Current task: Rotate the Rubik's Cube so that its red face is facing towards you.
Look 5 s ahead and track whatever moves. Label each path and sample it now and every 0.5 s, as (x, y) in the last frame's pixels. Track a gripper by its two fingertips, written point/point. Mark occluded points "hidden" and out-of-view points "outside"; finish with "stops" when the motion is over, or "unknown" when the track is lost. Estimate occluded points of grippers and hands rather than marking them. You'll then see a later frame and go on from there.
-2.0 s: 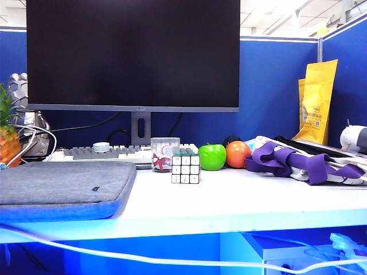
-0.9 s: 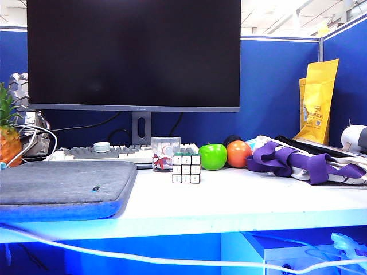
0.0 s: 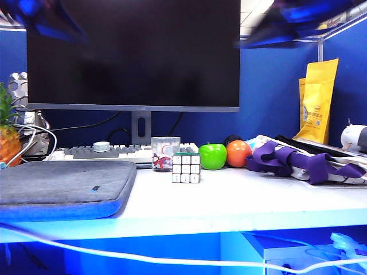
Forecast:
Rubik's Cube: (186, 168) (186, 168) (186, 168) (186, 168) (186, 168) (185, 168) (183, 167) (184, 167) (191, 167) (201, 162) (197, 162)
robot's left gripper: (93, 45)/(93, 45) (119, 73)/(119, 73) (125, 117)/(125, 117) (159, 140)/(159, 140) (163, 149)/(163, 149) (161, 156)/(161, 156) (182, 162)/(182, 162) (185, 168)/(185, 168) (189, 174)/(189, 174) (210, 184)/(210, 184) (201, 184)/(201, 184)
robot's right gripper: (246, 42)/(246, 42) (259, 50)/(259, 50) (286, 87)/(286, 87) (249, 115)/(249, 115) (208, 120)/(208, 120) (183, 149)/(183, 149) (178, 149)/(178, 149) (182, 170)/(182, 170) (202, 163)/(202, 163) (206, 151)/(206, 151) (207, 156)/(207, 156)

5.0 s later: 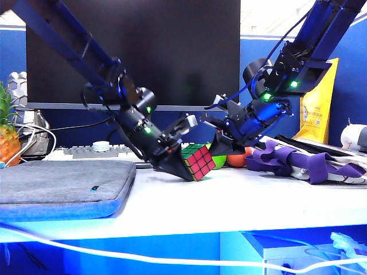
Rubik's Cube: (197, 162) (197, 167) (193, 167) stops
robot's left gripper: (201, 184)/(201, 184) (190, 177)/(190, 177) (186, 167)/(186, 167) (182, 171)/(182, 171) (149, 168)/(149, 168) (137, 129)/(137, 129) outside outside outside outside outside
robot's right gripper: (207, 156)/(207, 156) (209, 168)/(209, 168) (208, 167)/(208, 167) (211, 164)/(211, 164) (240, 136)/(240, 136) (235, 105)/(235, 105) (281, 3)/(281, 3) outside (292, 57)/(292, 57) (290, 98)/(290, 98) (284, 101)/(284, 101)

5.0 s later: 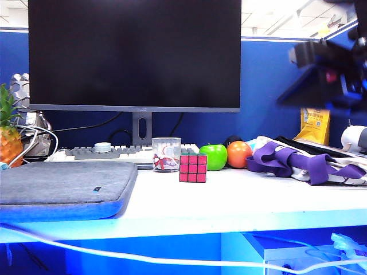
robot's right gripper: (284, 100)/(284, 100) (278, 112)/(278, 112) (264, 129)/(264, 129) (254, 95)/(254, 95) (271, 99)/(271, 99) (313, 55)/(313, 55) outside outside outside outside outside

